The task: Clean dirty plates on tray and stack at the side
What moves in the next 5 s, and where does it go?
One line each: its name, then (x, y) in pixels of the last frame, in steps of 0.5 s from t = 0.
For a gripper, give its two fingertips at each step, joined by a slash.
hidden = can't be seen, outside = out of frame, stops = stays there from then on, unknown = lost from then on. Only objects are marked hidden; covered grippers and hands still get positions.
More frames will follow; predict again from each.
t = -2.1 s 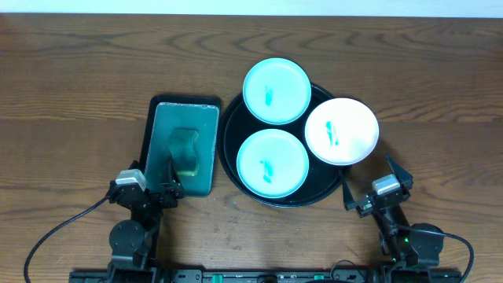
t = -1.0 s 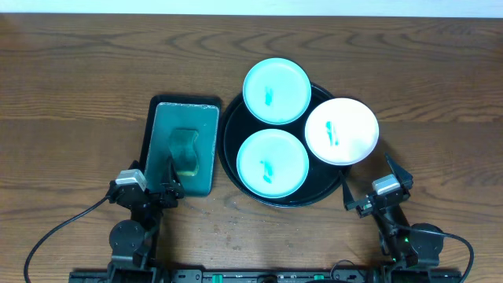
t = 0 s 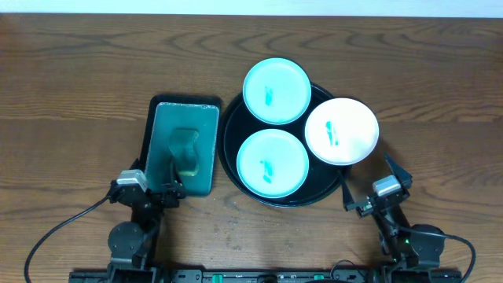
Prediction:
green and yellow sponge: (184, 153) (184, 153) (184, 153) (184, 153) (184, 153) (184, 153) (183, 153) (179, 146) (176, 143) (200, 147) (260, 157)
robot's left gripper: (143, 158)/(174, 157) (149, 155)/(181, 154) (152, 144)/(186, 137) (152, 159)/(191, 150) (157, 162)/(196, 152) (169, 156)/(198, 149) (183, 156)/(187, 155) (179, 151)/(181, 150) (172, 143)/(174, 142) (197, 138)/(199, 138) (271, 158)/(272, 158)
robot's right gripper: (339, 172)/(379, 154) (344, 168)/(386, 146) (338, 125)/(371, 122) (304, 169)/(322, 167) (303, 165)/(305, 165) stops

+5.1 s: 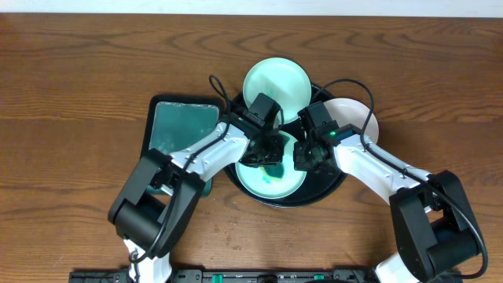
mint green plate: (277, 91) (280, 90) (282, 89) (280, 89) (279, 90) (285, 90) stops
white plate: (342, 131) (342, 135) (343, 136) (343, 133) (343, 133) (344, 138) (346, 141) (347, 135) stops
green and yellow sponge: (272, 160) (255, 158) (254, 157) (271, 164) (267, 173) (252, 164) (258, 157) (276, 163) (269, 167) (224, 152) (178, 149)
robot's left gripper: (278, 160)/(280, 160) (252, 165)/(253, 165) (246, 156)/(248, 155) (283, 168)/(284, 168) (268, 183)/(270, 183) (239, 163)/(241, 163) (265, 152)/(266, 152) (292, 171)/(293, 171) (274, 176)/(276, 176) (217, 148)/(219, 148) (162, 154)/(171, 150)

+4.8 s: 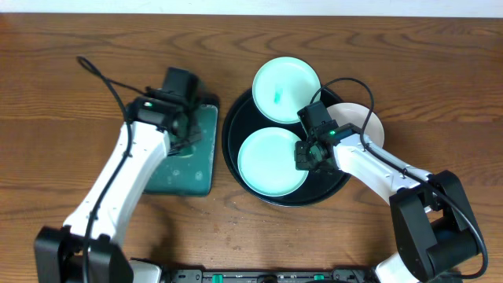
mint green plate: (273, 162) (273, 162) (237, 141) (201, 120) (174, 102) (180, 93) (181, 89) (184, 93) (198, 109) (360, 102) (426, 129)
green and yellow sponge: (184, 140) (170, 162) stops
robot's left gripper: (176, 139)/(178, 138) (156, 156)/(173, 149) (126, 156)/(160, 140) (119, 162)/(154, 146) stops
robot's right gripper: (307, 160)/(307, 160) (308, 159)/(308, 159) (254, 84)/(254, 84) (208, 99)/(208, 99) (206, 89)/(206, 89) (204, 79)/(204, 79) (200, 80)/(200, 80) (200, 80)/(200, 80) (232, 90)/(232, 90) (408, 89)/(408, 89) (461, 153)/(461, 153)

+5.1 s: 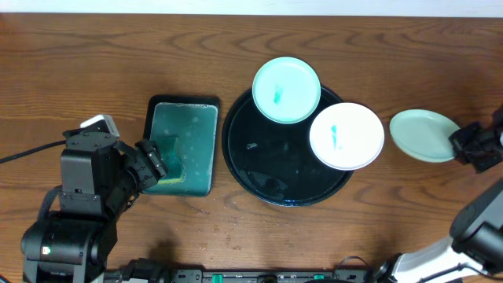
white plate: (347, 136) (347, 136) (346, 136) (343, 135) (297, 143) (284, 162) stops
robot's left gripper: (120, 162)/(155, 145) (120, 162)/(155, 145) (120, 162)/(155, 145) (120, 162)/(155, 145) (120, 162)/(155, 145) (123, 156)/(156, 139) (148, 156)/(172, 148) (160, 159)/(169, 156) (168, 160)/(183, 155) (170, 167)/(172, 167) (173, 153)/(175, 153)
robot's right gripper: (456, 156)/(456, 156) (425, 139)/(437, 151) (383, 117)/(401, 123) (381, 141)/(381, 141) (324, 144)/(324, 144) (321, 160)/(331, 161) (317, 140)/(331, 137) (318, 148)/(332, 146) (318, 148)/(332, 146) (318, 148)/(331, 146) (324, 147)/(342, 149)

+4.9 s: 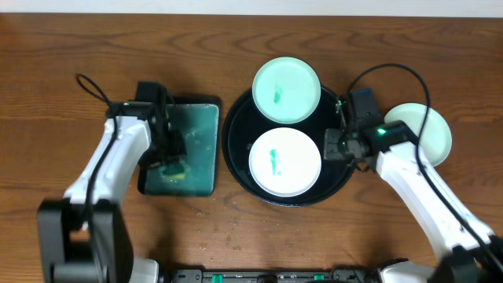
mint green plate: (286, 90) (286, 90) (288, 90) (288, 90) (289, 90) (290, 90) (291, 90) (294, 91) stops
white plate: (284, 162) (284, 162) (281, 161) (281, 161) (278, 161) (278, 161) (277, 161) (276, 160) (275, 159) (274, 161) (273, 164)
green and yellow sponge: (173, 158) (203, 140) (256, 141) (281, 153) (257, 149) (258, 155) (258, 160) (263, 157) (273, 142) (263, 150) (254, 157)
robot's left gripper: (172, 161)/(174, 160) (202, 143)/(204, 143) (256, 144)/(258, 144) (280, 158)/(282, 158) (251, 154)/(253, 154) (292, 164)/(294, 164) (276, 180)/(278, 180) (243, 159)/(245, 159) (275, 145)/(277, 145) (291, 154)/(293, 154) (243, 161)/(245, 161)
robot's right gripper: (327, 145)/(345, 147) (310, 159)/(318, 159) (312, 161)/(312, 161) (312, 162)/(312, 162) (310, 162)/(310, 162) (310, 163)/(310, 163) (310, 163)/(310, 163) stops

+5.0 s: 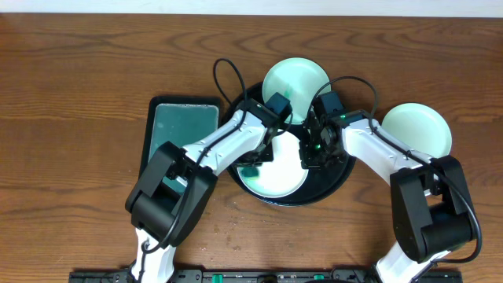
white plate: (273, 164) (270, 163) (274, 164) (274, 164) (274, 164) (256, 113) (193, 114) (177, 106) (177, 97) stops
green and yellow sponge: (254, 157) (260, 152) (277, 159) (207, 128) (179, 154) stops
robot's left gripper: (243, 161)/(245, 161) (261, 156)/(262, 155) (274, 165)/(276, 165) (194, 134)/(196, 134) (171, 154)/(182, 152) (148, 146)/(179, 136) (135, 151)/(170, 139) stops
robot's right gripper: (306, 165)/(306, 165) (304, 166)/(304, 166) (306, 165)/(306, 165) (307, 165)/(307, 165) (305, 163)/(305, 163) (291, 110)/(291, 110) (218, 101)/(218, 101) (216, 90)/(216, 90) (211, 88)/(211, 88) stops

